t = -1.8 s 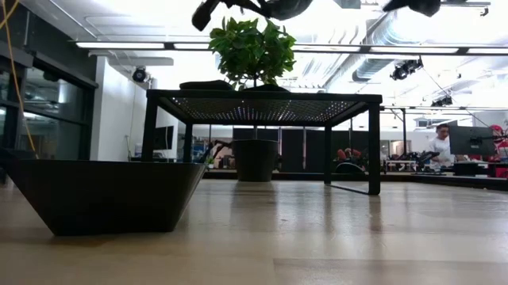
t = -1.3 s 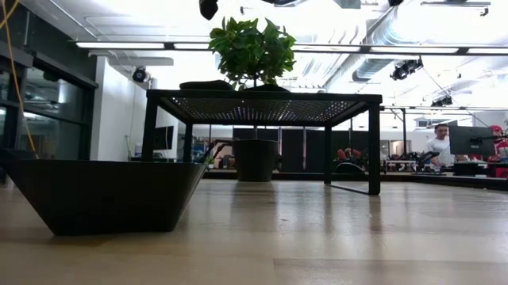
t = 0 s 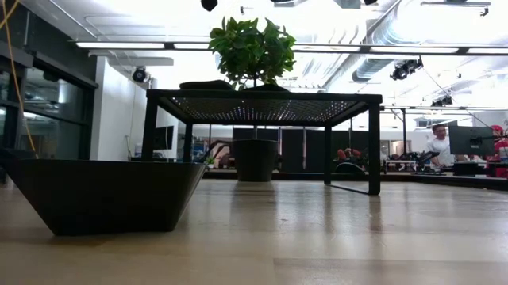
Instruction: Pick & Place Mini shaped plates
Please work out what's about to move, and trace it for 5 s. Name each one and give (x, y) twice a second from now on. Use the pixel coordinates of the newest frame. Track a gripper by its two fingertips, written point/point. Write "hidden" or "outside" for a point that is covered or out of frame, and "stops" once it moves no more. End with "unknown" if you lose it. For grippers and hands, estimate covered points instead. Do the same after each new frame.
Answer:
black round mini bowl: (282, 0) (282, 0) hidden hidden (301, 3) (284, 23) (269, 57) (267, 73) (265, 83) (265, 88) (266, 89)
robot's right gripper: outside outside outside outside outside (296, 30)/(296, 30) (280, 63)/(280, 63) (279, 75)/(279, 75) (276, 78)/(276, 78) (273, 90)/(273, 90) (276, 91)/(276, 91)

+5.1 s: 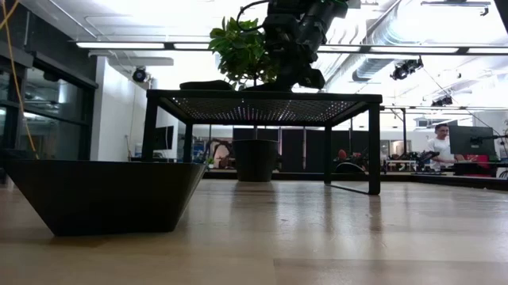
robot's left gripper: outside outside outside outside outside outside outside outside (161, 8)/(164, 4) stops
robot's right gripper: (276, 91)/(276, 91) (274, 87)/(279, 94) (281, 60)/(288, 71) (298, 20)/(306, 37) (308, 0)/(320, 21) (272, 34)/(291, 57) (246, 72)/(269, 97) (244, 106)/(268, 135) (233, 96)/(257, 129) (217, 105)/(243, 141) (194, 123)/(222, 160)

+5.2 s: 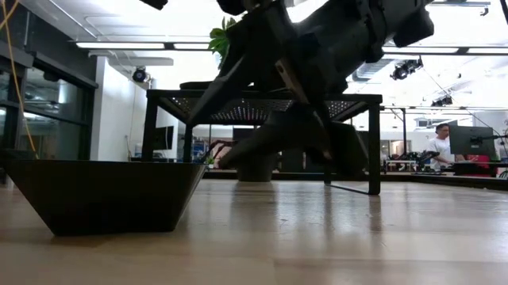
black square mini dish: (106, 196) (109, 194) (127, 185) (146, 176) (215, 71) (244, 21) (234, 32) (236, 22) (240, 11) hidden hidden
robot's left gripper: (162, 9)/(166, 4) (161, 9)/(166, 4) (161, 9)/(166, 4) (162, 9)/(166, 4) (162, 9)/(166, 4) (161, 8)/(164, 3) (156, 0)/outside outside outside outside outside
robot's right gripper: (192, 124)/(219, 160) (179, 147)/(207, 183) (191, 164)/(197, 172) (202, 162)/(202, 162) (250, 81)/(250, 81) (271, 28)/(271, 28) (258, 39)/(258, 39) (253, 31)/(253, 31) outside outside outside

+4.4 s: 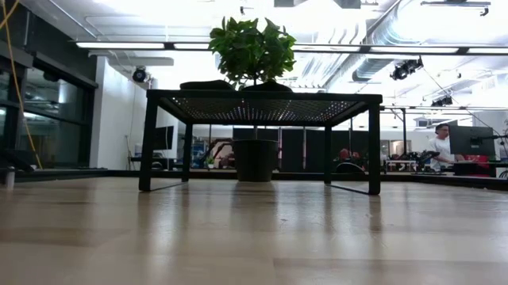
black square mini dish: hidden hidden hidden hidden hidden (222, 0) (202, 6) (198, 32) (204, 52) (203, 65) (204, 73)
robot's left gripper: outside outside outside outside outside outside (190, 1)/(190, 1) (186, 32)/(186, 32) (189, 60)/(189, 60) (190, 69)/(190, 69) (194, 74)/(194, 74)

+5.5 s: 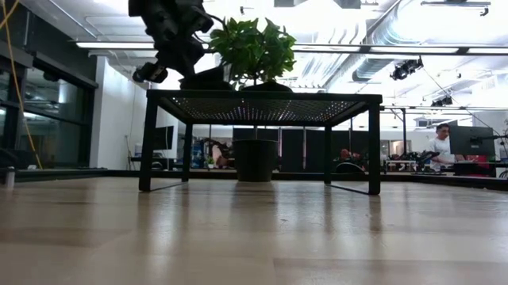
robot's left gripper: (193, 79)/(193, 79) (194, 78)/(195, 77) (193, 79)/(199, 70) (149, 51)/(152, 42) (81, 51)/(81, 41) outside outside outside outside outside outside

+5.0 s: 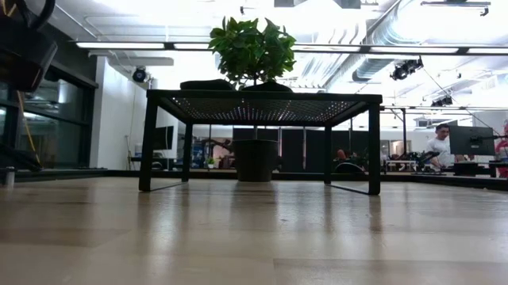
black round mini bowl: hidden (28, 97) (222, 9) (260, 0) hidden hidden hidden hidden hidden hidden (277, 17)
robot's left gripper: outside outside (203, 8)/(203, 8) outside outside outside outside outside outside outside outside
robot's right gripper: outside outside outside outside outside outside outside outside outside outside (292, 12)/(292, 12)

